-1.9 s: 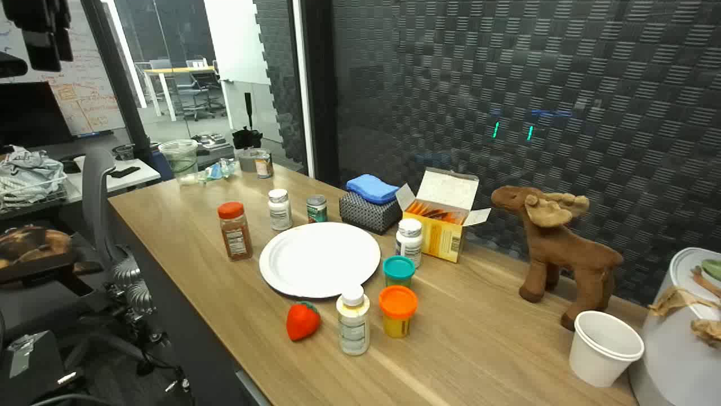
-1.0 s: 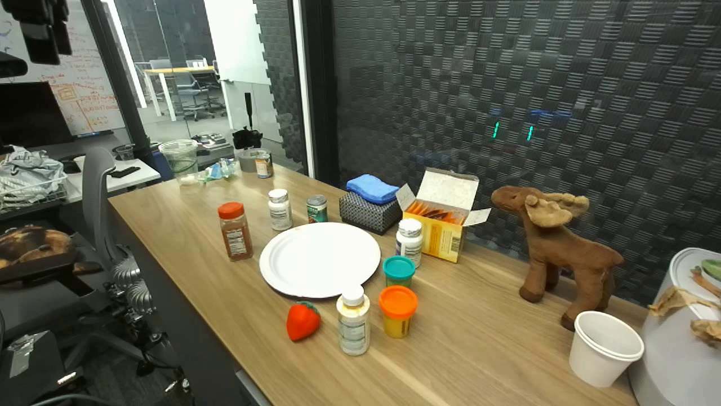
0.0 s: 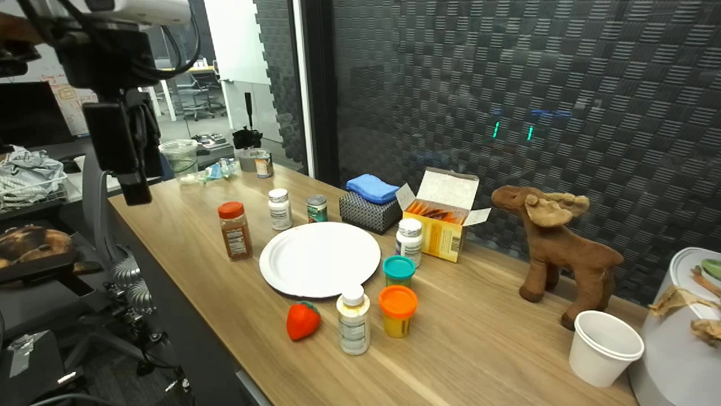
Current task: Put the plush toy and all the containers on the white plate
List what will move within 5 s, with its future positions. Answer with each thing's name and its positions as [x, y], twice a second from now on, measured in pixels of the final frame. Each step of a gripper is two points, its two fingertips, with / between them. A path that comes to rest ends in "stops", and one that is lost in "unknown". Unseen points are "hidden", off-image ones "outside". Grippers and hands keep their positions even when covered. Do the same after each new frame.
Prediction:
red plush strawberry: [303, 321] [303, 321] [303, 321] [303, 322] [305, 322] [307, 323] [306, 312] [297, 270] [296, 239] [320, 238] [344, 237]
gripper: [144, 203]/[157, 179] [189, 287]/[205, 240] [254, 315]/[262, 263] [265, 354]/[274, 299] [290, 358]/[298, 303] [292, 354]/[298, 313] [307, 346]/[311, 318] [296, 306]/[298, 282] [300, 243]/[299, 227] [334, 233]/[331, 218] [346, 245]/[342, 228]

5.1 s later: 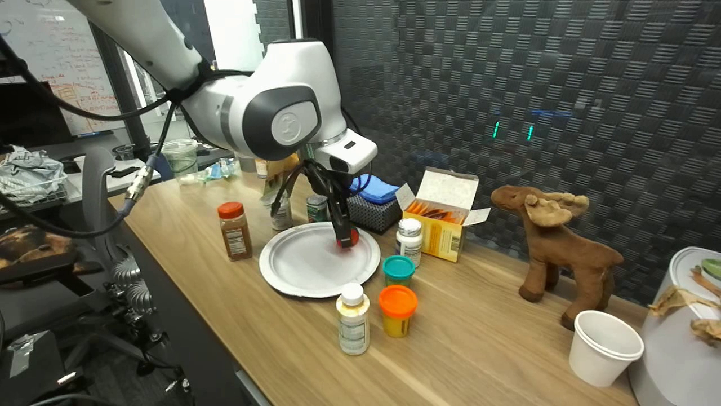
gripper: [348, 245]/[344, 226] [349, 248]/[345, 219] [361, 229]/[358, 201] [371, 218]/[366, 191] [376, 222]/[369, 196] [405, 229]/[382, 207] [427, 232]/[397, 213] [436, 235]/[419, 226] [426, 234]/[402, 221] [426, 239]/[393, 222] [418, 244]/[400, 234]

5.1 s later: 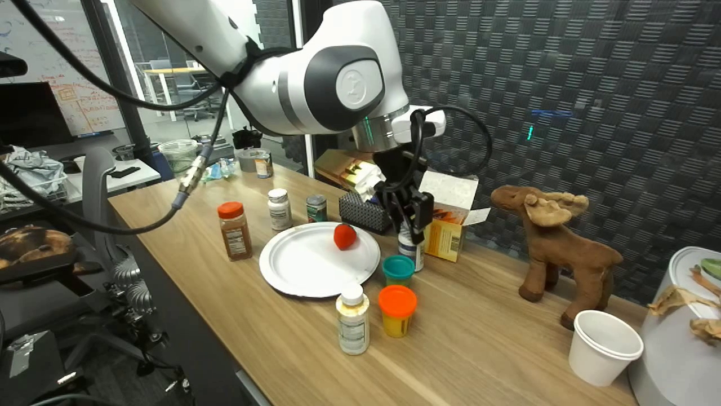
white bottle with purple label: [411, 246] [418, 233] [379, 221] [368, 234] [363, 239] [361, 241] [359, 240] [355, 238] stops
gripper: [418, 242]/[402, 233] [425, 225]/[410, 217] [383, 213]/[371, 205] [368, 234]/[358, 223] [368, 230]/[358, 219] [365, 230]/[355, 218] [363, 238]/[351, 227] [356, 235]/[344, 223] [389, 228]/[366, 206] [431, 241]/[407, 215] [420, 265]/[397, 240]

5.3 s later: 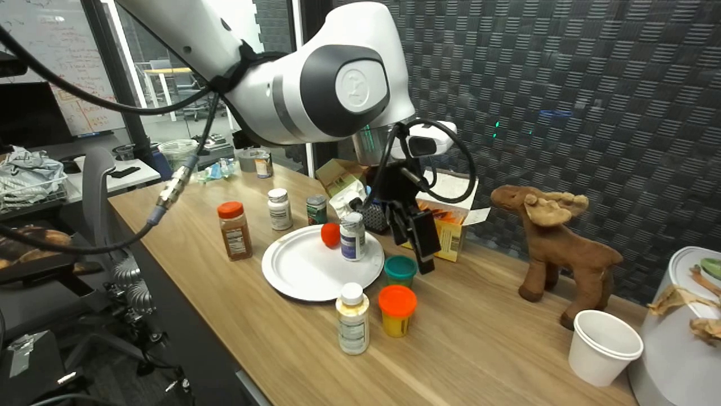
green tub with teal lid: [400, 275] [400, 275] [399, 275] [399, 270] [399, 265] [374, 258] [350, 250] [342, 250] [346, 254] [349, 258] [349, 258]
gripper: [427, 271]/[402, 245] [429, 286]/[402, 256] [417, 283]/[389, 252] [411, 287]/[392, 265] [412, 275]/[395, 258] [385, 252]/[365, 238] [352, 249]/[331, 237] [359, 258]/[338, 247] [364, 262]/[338, 249] [385, 237]/[344, 222] [410, 257]/[363, 238]

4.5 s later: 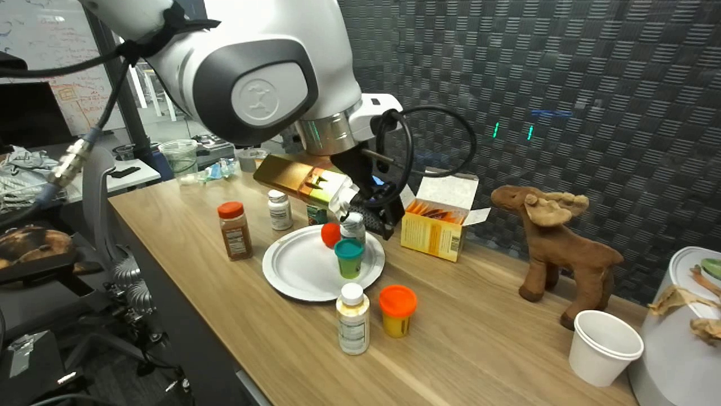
yellow tub with orange lid: [397, 311] [397, 311] [397, 311] [397, 311] [397, 310] [401, 304] [406, 298] [382, 282] [351, 264] [335, 268] [328, 271]
gripper: [387, 236]/[346, 221] [410, 260]/[362, 241] [416, 284]/[367, 262] [428, 294]/[377, 271] [433, 312]/[380, 286] [422, 318]/[389, 300] [426, 306]/[397, 290] [405, 281]/[379, 268] [366, 262]/[344, 251] [348, 267]/[328, 257] [341, 268]/[321, 258]

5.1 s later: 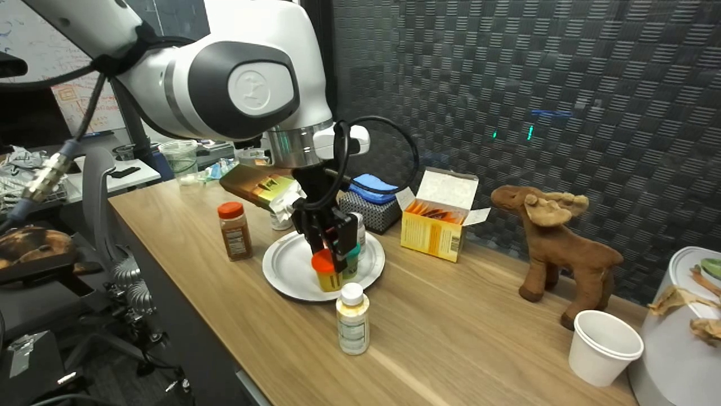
gripper: [341, 269]/[321, 258] [348, 265]/[316, 245] [375, 269]/[344, 239] [381, 303]/[356, 259] [375, 316]/[352, 268] [364, 320]/[347, 278] [369, 316]/[357, 286] [375, 306]/[372, 301] [378, 301]/[375, 293] [375, 300]/[360, 271] [366, 311]/[350, 270]

